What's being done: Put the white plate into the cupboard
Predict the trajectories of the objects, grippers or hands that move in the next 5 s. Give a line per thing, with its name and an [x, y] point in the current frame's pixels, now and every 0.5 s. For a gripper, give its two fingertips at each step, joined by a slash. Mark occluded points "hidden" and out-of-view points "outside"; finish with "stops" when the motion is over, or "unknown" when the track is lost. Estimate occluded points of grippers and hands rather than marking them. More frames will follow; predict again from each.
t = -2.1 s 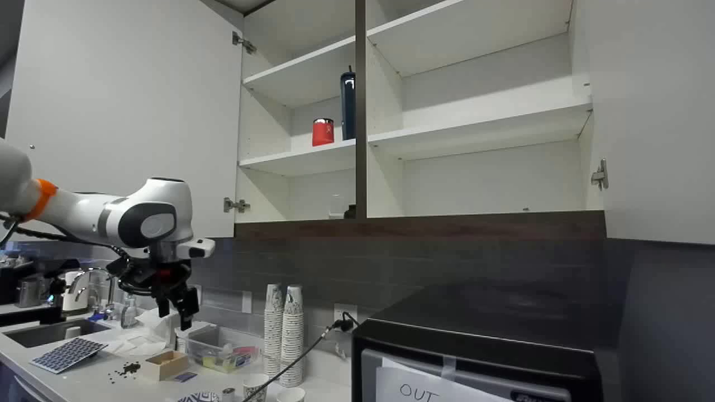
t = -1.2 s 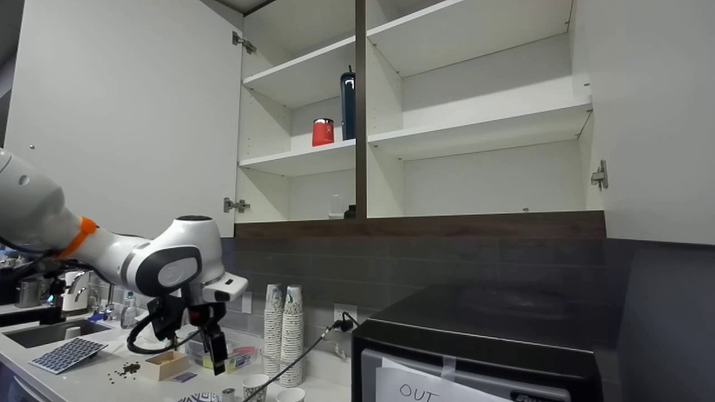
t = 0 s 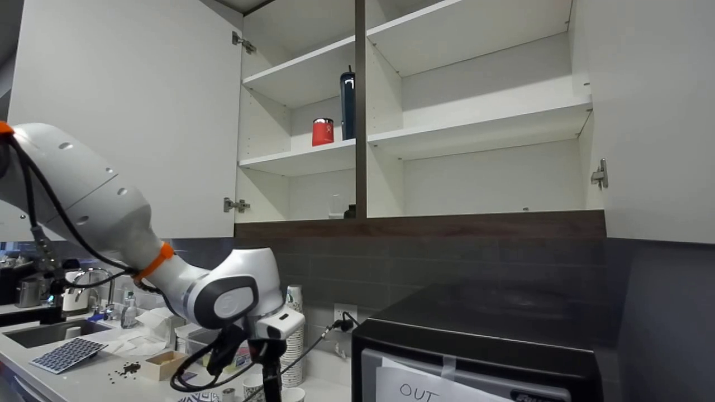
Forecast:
gripper: outside/[277, 393] outside outside outside outside outside outside outside outside outside outside

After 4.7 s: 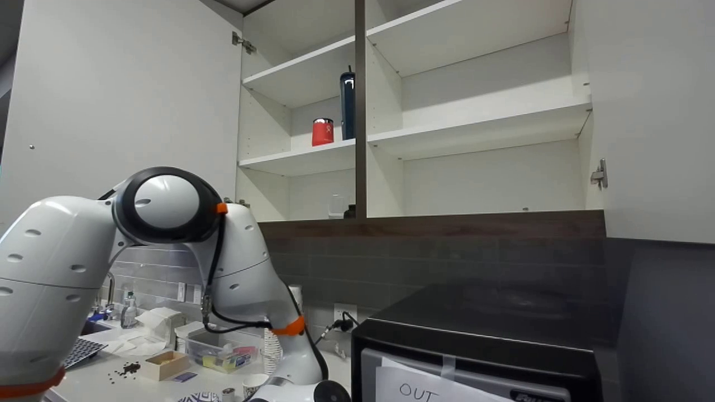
white plate: hidden hidden hidden hidden hidden hidden hidden hidden [255, 386] [255, 385] [246, 331]
gripper: outside outside outside outside outside outside outside outside [268, 391]/[268, 389] [265, 375]/[266, 374] [254, 345]/[254, 344]

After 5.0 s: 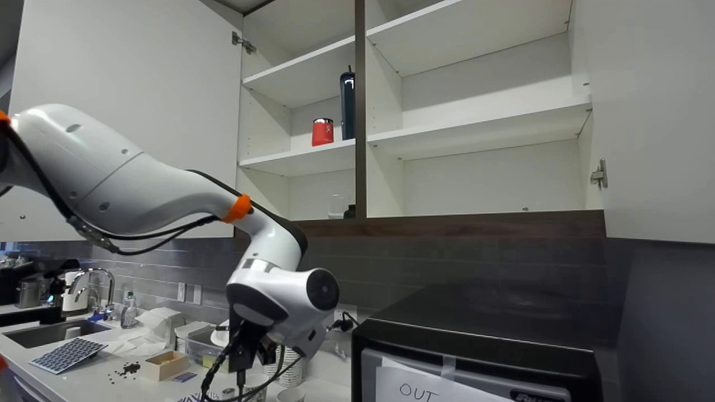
white plate: [246, 331] [238, 268] [236, 236] [234, 225] [232, 212] [241, 209] [254, 205] [269, 206] [276, 209] [284, 212] [289, 216]
gripper: [254, 345]/[254, 344] [248, 277]/[247, 276] [244, 243]/[243, 242] [246, 242]/[245, 241] [236, 216]/[235, 215] [243, 211]/[243, 211] [251, 211]/[251, 210] [270, 211]/[270, 210] [271, 212]/[271, 211] [278, 214]/[278, 213] [283, 214]/[283, 213]

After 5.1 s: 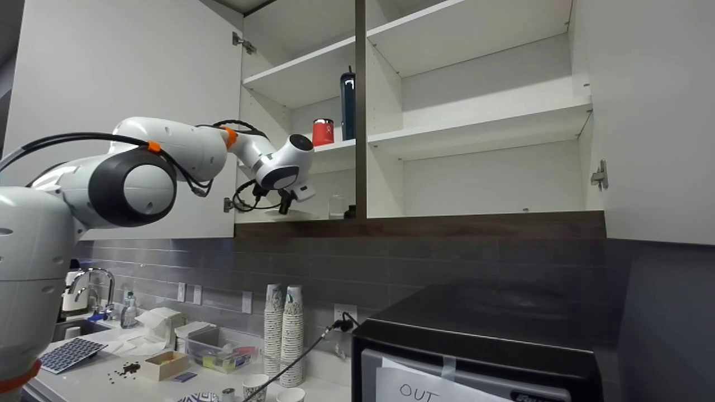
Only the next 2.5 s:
gripper: [283, 214]/[284, 213] [283, 218]/[287, 205] [286, 213]/[289, 194] [287, 208]/[284, 189] [287, 211]/[273, 192] [288, 210]/[268, 193]

